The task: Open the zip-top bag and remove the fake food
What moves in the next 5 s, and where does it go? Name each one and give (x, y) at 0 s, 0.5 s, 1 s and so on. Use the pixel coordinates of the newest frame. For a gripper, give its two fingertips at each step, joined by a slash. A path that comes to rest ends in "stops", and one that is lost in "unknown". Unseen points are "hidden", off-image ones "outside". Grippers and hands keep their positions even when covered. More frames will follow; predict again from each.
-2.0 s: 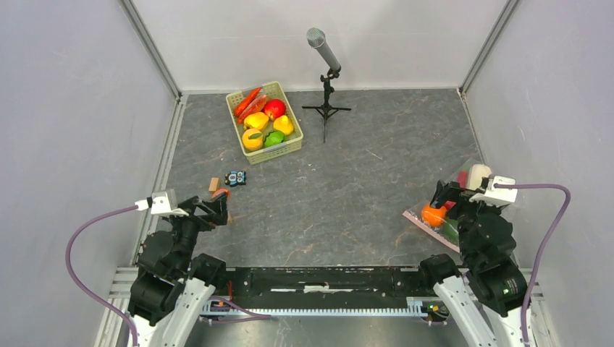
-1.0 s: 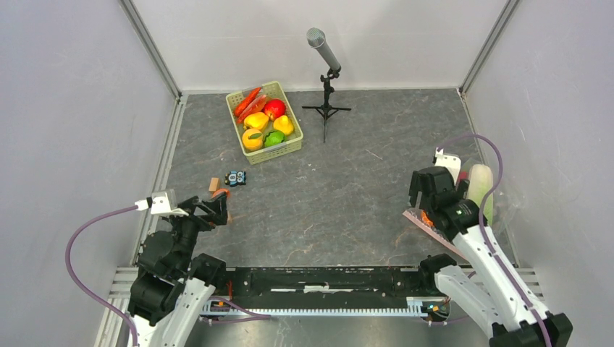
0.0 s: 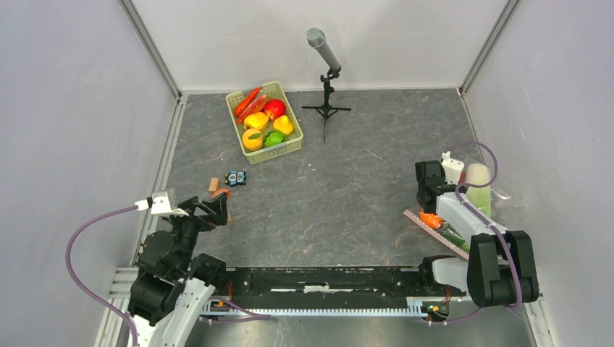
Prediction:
clear zip-top bag with pink zipper: (464, 209) (435, 191) (383, 182) (370, 180) (370, 182) (369, 178) stops
dark green fake avocado: (450, 232) hidden (382, 207) (365, 206) (357, 201) (345, 186) (345, 186) (345, 186) (345, 185) stops
fake orange: (432, 217) (410, 212) (360, 203) (343, 199) (339, 192) (336, 169) stops
fake napa cabbage: (478, 200) (443, 183) (390, 177) (381, 177) stops
round red fake fruit: hidden hidden hidden (353, 174) (353, 172) (360, 161) stops
red fake chili pepper: (460, 191) hidden hidden (362, 170) (365, 168) (370, 165) stops
robot's left gripper: (198, 196)/(224, 191) (198, 196)/(224, 191) (198, 196)/(224, 191) (198, 196)/(224, 191) (205, 194)/(230, 191) (263, 201)/(278, 195) (279, 206)/(289, 198) (291, 212)/(301, 205) (301, 217)/(314, 211) (312, 217)/(325, 211) (323, 220)/(335, 214)
robot's right gripper: (432, 201)/(454, 209) (404, 195)/(414, 197) (343, 183)/(360, 184) (368, 179)/(394, 180) (365, 213)/(386, 212) (338, 218)/(353, 214) (348, 220)/(355, 220) (343, 223)/(346, 223) (341, 222)/(345, 223) (341, 219)/(342, 220) (340, 217)/(341, 218)

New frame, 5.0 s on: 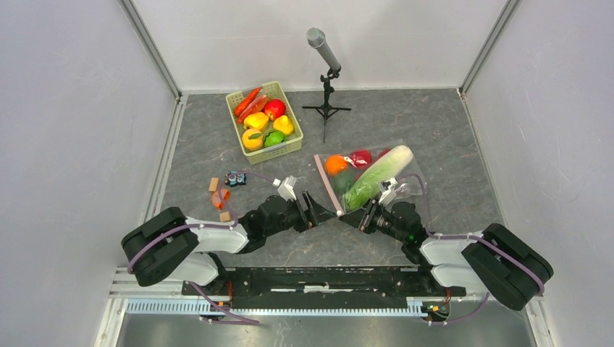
robot's left gripper: (323, 220)/(335, 214) (327, 218)/(338, 212) (338, 212)/(343, 207) (340, 208)/(341, 207) (338, 207)/(339, 206) (340, 207)/(340, 206) (341, 208)/(341, 208) (341, 209)/(342, 209) (342, 208)/(342, 208) (342, 203)/(343, 202) (337, 200)/(338, 199)

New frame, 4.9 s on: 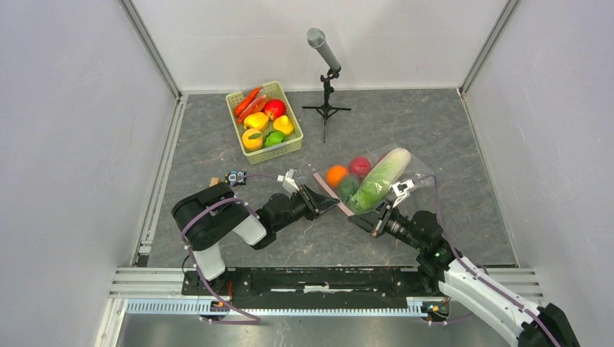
clear zip-top bag with pink zipper: (370, 180) (370, 184) (371, 188) (371, 188) (370, 188) (358, 188) (360, 190) (364, 191) stops
dark green fake avocado: (348, 187) (349, 194) (353, 197) (353, 197) (351, 198) (334, 194) (338, 195) (344, 195) (348, 196) stops
fake orange: (337, 175) (337, 179) (339, 183) (339, 183) (337, 184) (327, 176) (329, 177) (337, 173) (337, 179) (336, 180) (332, 188)
fake napa cabbage: (380, 180) (381, 185) (383, 187) (383, 187) (381, 186) (369, 189) (371, 190) (377, 190) stops
round red fake fruit: (360, 167) (359, 171) (359, 172) (359, 173) (357, 173) (349, 171) (351, 171) (360, 167) (358, 171) (356, 173) (352, 178)
robot's left gripper: (337, 201)/(339, 200) (322, 195)/(323, 194) (320, 201)/(328, 193) (335, 213)/(341, 207) (336, 208)/(337, 207) (313, 194)/(314, 192) (319, 197)/(320, 195) (326, 193)/(328, 191) (324, 200)/(327, 198) (326, 202)/(328, 201) (325, 196)/(325, 196)
robot's right gripper: (348, 218)/(348, 218) (356, 230)/(356, 230) (365, 237)/(365, 237) (365, 238)/(365, 238) (367, 236)/(367, 236) (373, 230)/(373, 230) (360, 216)/(374, 208) (339, 215)/(354, 199) (328, 224)/(343, 206) (334, 225)/(348, 210) (350, 217)/(350, 217)

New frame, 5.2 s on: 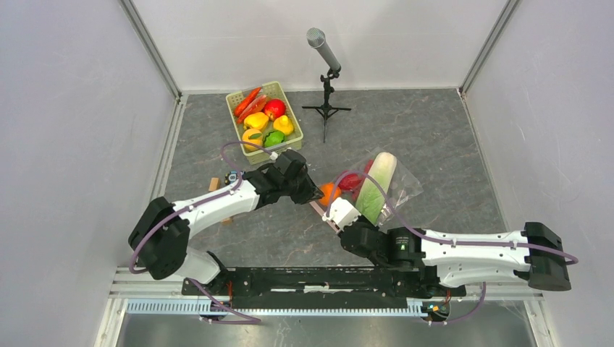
robot's left gripper: (321, 196)/(322, 195) (309, 218)/(319, 210) (328, 215)/(330, 212) (337, 212)/(337, 211) (334, 214)/(334, 214) (338, 211)/(338, 210) (338, 212)/(340, 210) (342, 216)/(342, 216) (334, 205)/(334, 205) (316, 193)/(317, 193) (305, 195)/(311, 189)
robot's right gripper: (349, 224)/(352, 220) (343, 232)/(358, 217) (342, 231)/(358, 215) (339, 237)/(351, 217) (342, 228)/(350, 217) (340, 231)/(350, 217) (352, 222)/(352, 222) (352, 223)/(352, 223) (357, 223)/(357, 223) (354, 226)/(357, 224) (331, 225)/(348, 207)

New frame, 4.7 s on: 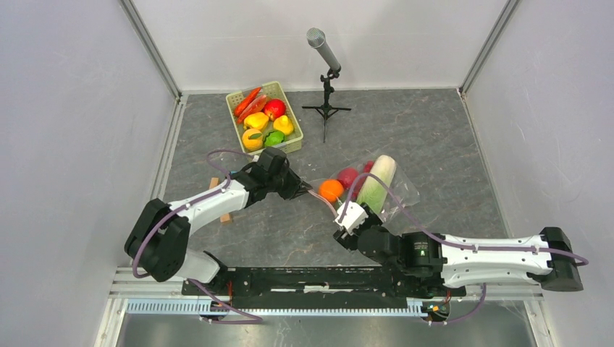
robot's left gripper: (310, 189)/(310, 188) (294, 201)/(307, 190) (283, 219)/(296, 208) (273, 224)/(287, 212) (271, 228)/(286, 216) (273, 228)/(288, 216) (278, 227)/(292, 215) (294, 223)/(308, 213) (310, 217)/(319, 213) (318, 210)/(333, 207) (320, 209)/(337, 209)
robot's right gripper: (339, 229)/(354, 213) (335, 222)/(349, 207) (321, 225)/(334, 208) (321, 226)/(333, 209) (332, 215)/(336, 211) (324, 221)/(332, 210) (328, 209)/(328, 209) (331, 198)/(331, 198) (329, 196)/(329, 196) stops

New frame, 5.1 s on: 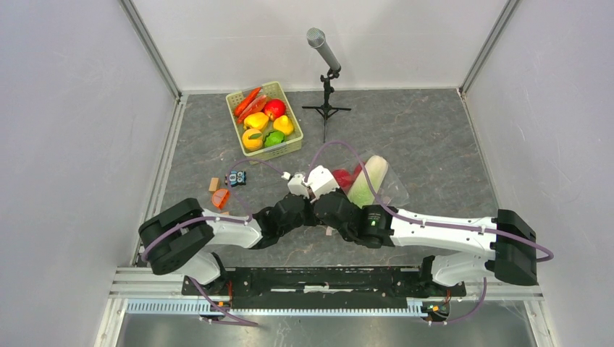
clear zip-top bag with pink zipper: (354, 192) (355, 192) (344, 196) (342, 197) (342, 197) (344, 196) (347, 196) (347, 196) (353, 195) (359, 195) (361, 195)
dark green fake avocado: hidden hidden hidden hidden hidden (319, 220) (320, 220) (320, 219) (303, 198) (288, 178) (269, 127)
fake orange: hidden hidden (306, 191) (305, 192) (305, 193) (310, 195) (313, 195) (313, 195) (322, 200) (331, 205) (335, 207)
fake napa cabbage: (365, 191) (364, 192) (349, 199) (347, 199) (346, 200) (348, 200) (351, 200) (350, 200) (356, 197) (361, 195) (362, 194)
red fake chili pepper: (350, 181) (349, 182) (336, 187) (336, 187) (336, 187) (337, 189) (339, 189) (340, 189) (341, 195) stops
robot's left gripper: (322, 209)/(338, 209) (327, 208)/(338, 210) (310, 212)/(323, 213) (305, 214)/(322, 216) (305, 212)/(321, 215) (307, 212)/(322, 214) (311, 210)/(327, 213) (312, 212)/(326, 216) (305, 209)/(318, 213) (275, 165)/(292, 164) (260, 128)/(277, 125)
robot's right gripper: (326, 196)/(326, 196) (324, 197)/(324, 197) (311, 201)/(311, 201) (310, 203)/(310, 203) (310, 206)/(310, 206) (326, 204)/(326, 204) (326, 205)/(326, 205) (329, 203)/(329, 203) (345, 197)/(345, 197) (359, 198)/(359, 198) (362, 198)/(362, 198)

